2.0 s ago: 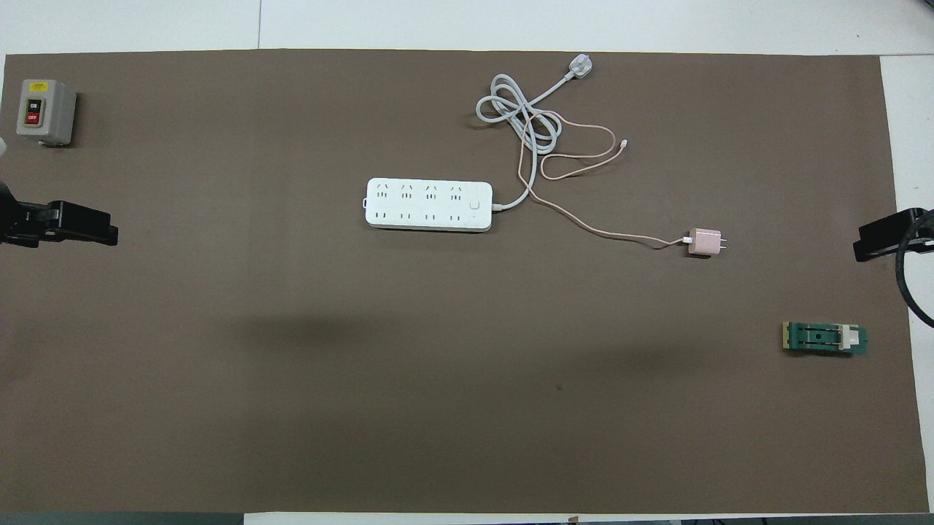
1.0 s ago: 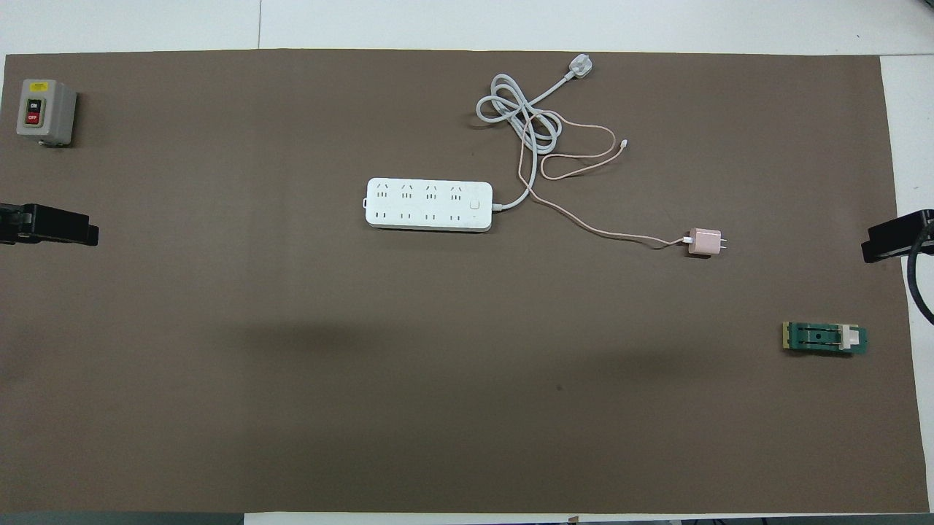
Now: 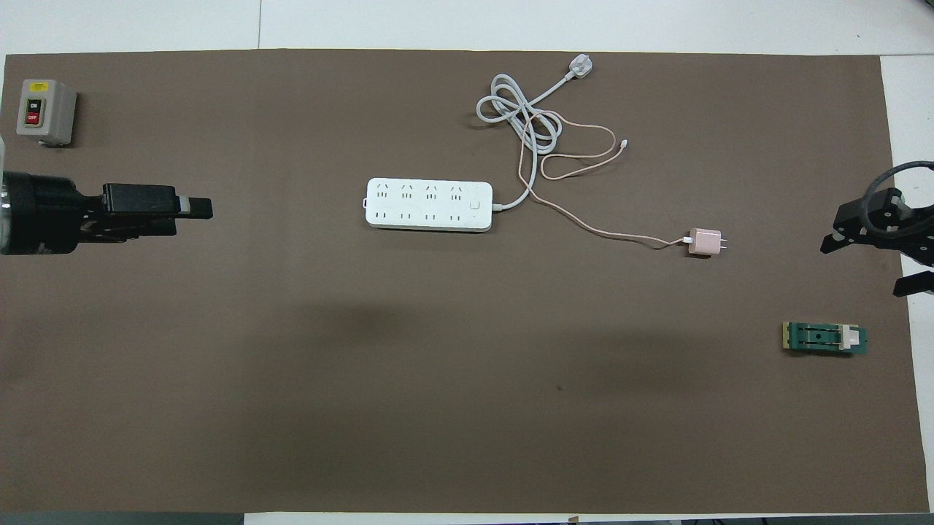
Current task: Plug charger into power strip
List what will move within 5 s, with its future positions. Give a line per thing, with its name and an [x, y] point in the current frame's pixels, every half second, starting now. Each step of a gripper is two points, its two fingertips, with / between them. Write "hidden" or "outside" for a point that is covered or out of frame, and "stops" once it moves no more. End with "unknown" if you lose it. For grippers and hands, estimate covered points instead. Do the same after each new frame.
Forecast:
pink charger with cable: [705, 242] [705, 242] [705, 242] [705, 242] [705, 242] [705, 242] [705, 242] [705, 242] [705, 243] [695, 239] [655, 217]
robot's left gripper: [208, 207]/[175, 225] [261, 197]/[254, 218] [316, 197]/[320, 217] [367, 194]/[369, 200] [404, 187]/[408, 193] [406, 181]/[415, 197] [426, 189]/[431, 205] [435, 191]/[438, 207] [435, 191]/[438, 207] [432, 189]/[436, 205] [421, 184]/[426, 200]
robot's right gripper: [896, 286]/[827, 245] [832, 276]/[798, 216] [773, 261]/[756, 201] [732, 267]/[719, 213] [726, 267]/[718, 216] [717, 266]/[712, 216] [713, 271]/[707, 222] [703, 271]/[699, 226] [699, 260]/[698, 229] [691, 255]/[689, 228] [650, 233]/[647, 204]

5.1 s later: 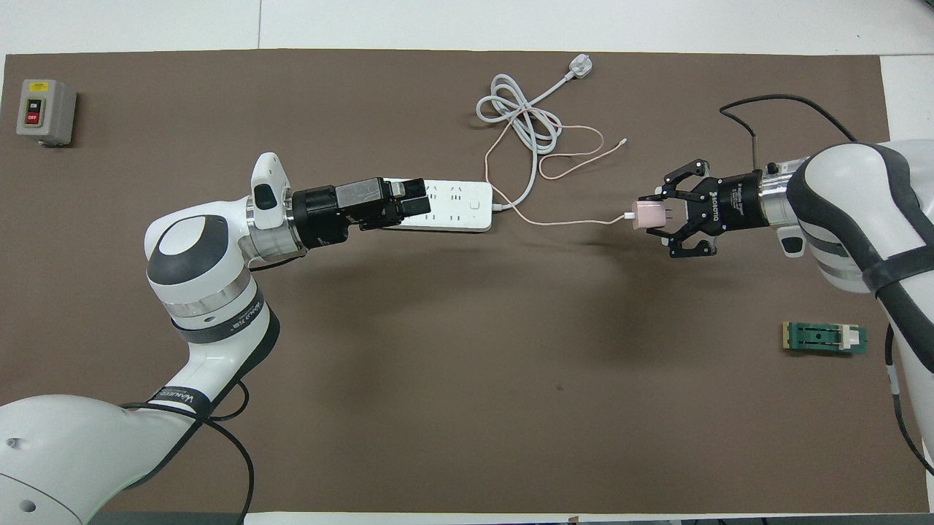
pink charger with cable: [649, 214] [584, 200] [524, 194] [476, 195] [460, 200] [458, 201] [458, 201] [458, 201] [458, 199] [459, 200] [440, 188]
robot's left gripper: [422, 184]/[427, 201] [426, 187]/[430, 203] [427, 188]/[431, 204] [433, 191]/[436, 207] [442, 196]/[445, 212] [454, 196]/[457, 212] [445, 189]/[448, 205] [442, 187]/[444, 200] [447, 191]/[447, 196] [450, 192]/[451, 197] [438, 184]/[439, 189]
robot's right gripper: [643, 231]/[641, 202] [579, 219]/[576, 187] [510, 213]/[509, 179] [471, 213]/[470, 179] [458, 221]/[456, 187] [458, 221]/[455, 187] [457, 220]/[455, 186] [457, 220]/[455, 186] [457, 218]/[455, 184] [466, 226]/[464, 162] [513, 198]/[515, 133]

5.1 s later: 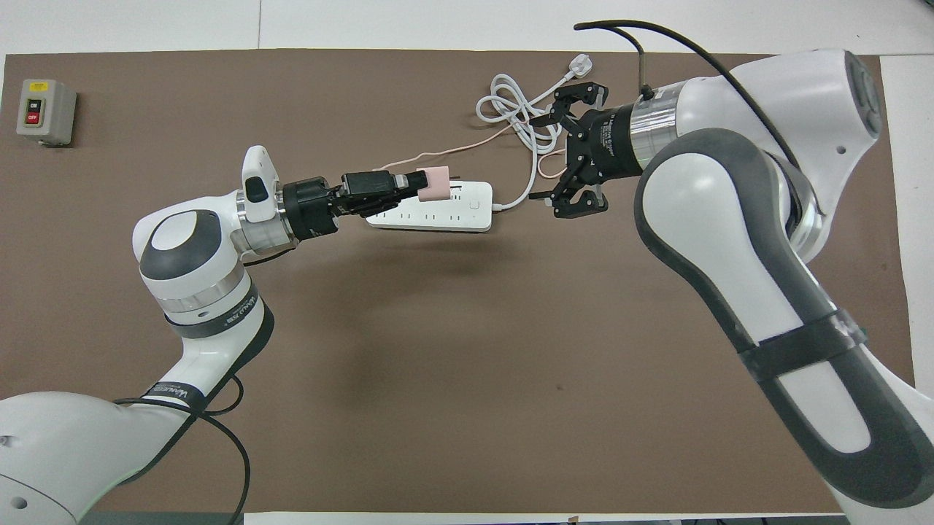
pink charger with cable: [433, 184] [383, 189] [270, 248] [153, 296] [87, 303] [22, 311] [67, 281] [227, 219] [307, 213] [351, 213] [359, 216]
robot's left gripper: [421, 175]/[422, 182] [375, 177]/[373, 188] [269, 230]/[259, 242] [153, 282]/[137, 292] [34, 302]/[17, 308] outside [62, 268]/[46, 287] [219, 206]/[212, 226] [301, 201]/[298, 221] [350, 202]/[347, 220] [354, 205]/[350, 224]
robot's right gripper: [538, 193]/[539, 126] [617, 197]/[596, 131] [727, 209]/[668, 178] [851, 240]/[773, 244] [898, 256]/[816, 265] [902, 256]/[819, 264] [904, 257]/[821, 264] [914, 258]/[829, 264] stops

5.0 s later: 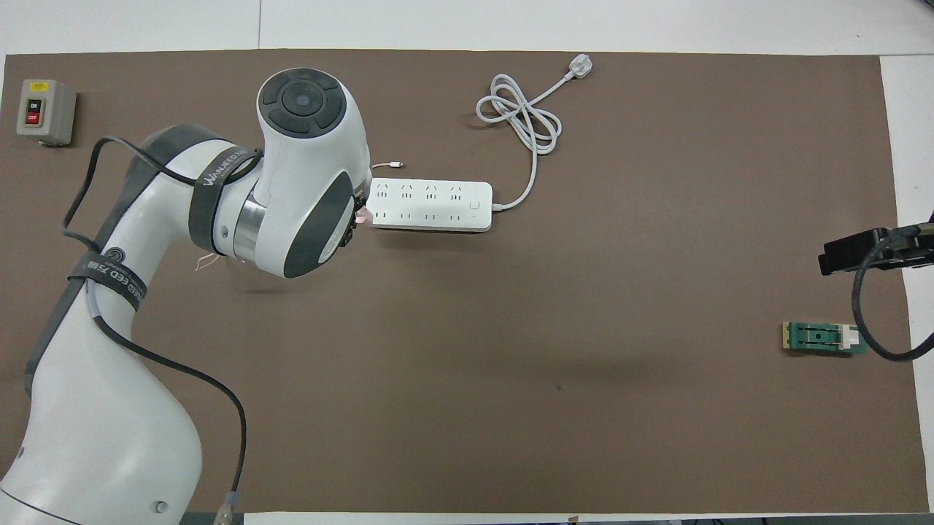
pink charger with cable: [359, 216] [369, 215] [371, 214] [372, 210] [368, 205] [375, 200] hidden hidden hidden hidden hidden
robot's left gripper: [353, 205]/[350, 223] [361, 201]/[358, 219] [364, 201]/[361, 218] [363, 196]/[360, 213] [359, 192]/[356, 210] [368, 186]/[366, 204] [376, 196]/[373, 213] [374, 199]/[371, 216] stops

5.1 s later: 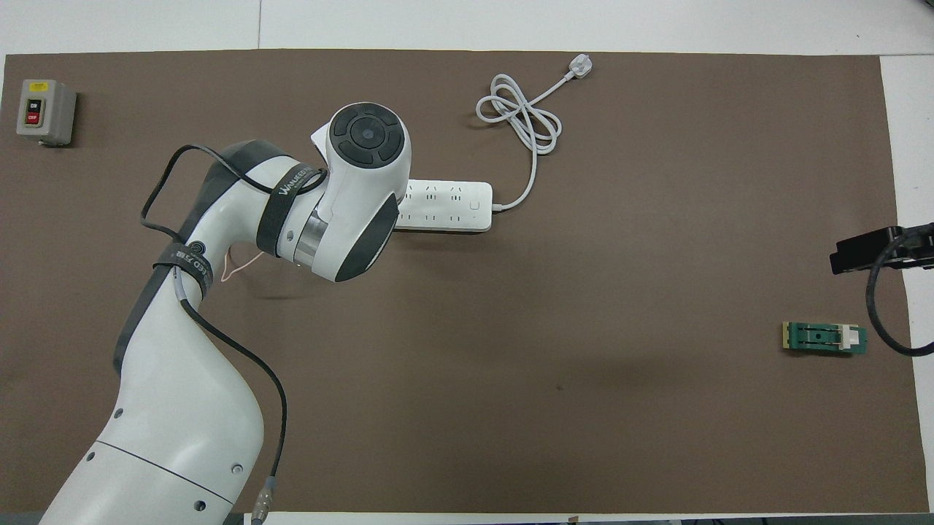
robot's left gripper: [377, 203]/[374, 220] [376, 203]/[373, 220] [376, 203]/[373, 220] [377, 203]/[374, 220] [377, 203]/[374, 220] [379, 187]/[371, 233] [371, 174]/[358, 223] [295, 163]/[263, 217] [158, 171]/[98, 209] [68, 180]/outside [73, 201]/outside

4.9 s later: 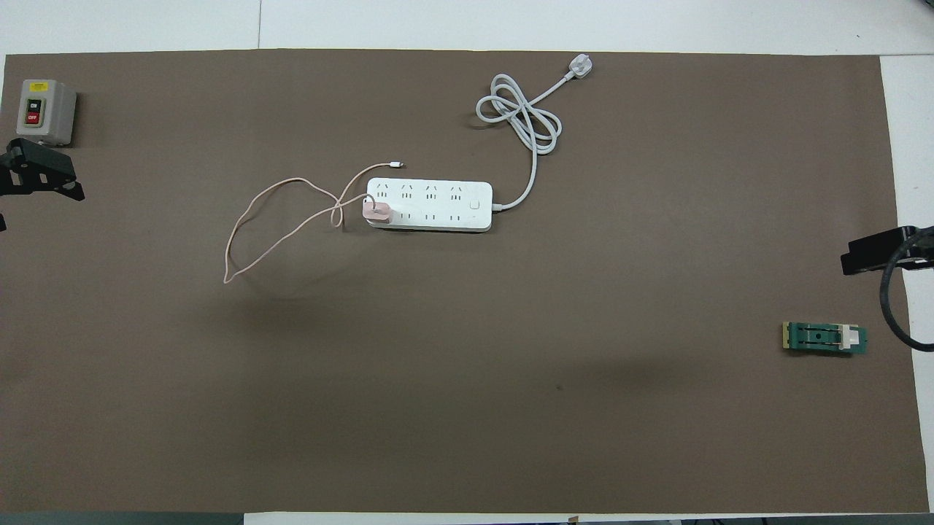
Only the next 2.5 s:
robot's left gripper: [73, 194]/outside [43, 235]/outside [62, 247]/outside [78, 230]/[1, 243] [122, 230]/[45, 237] [138, 233]/[61, 237]

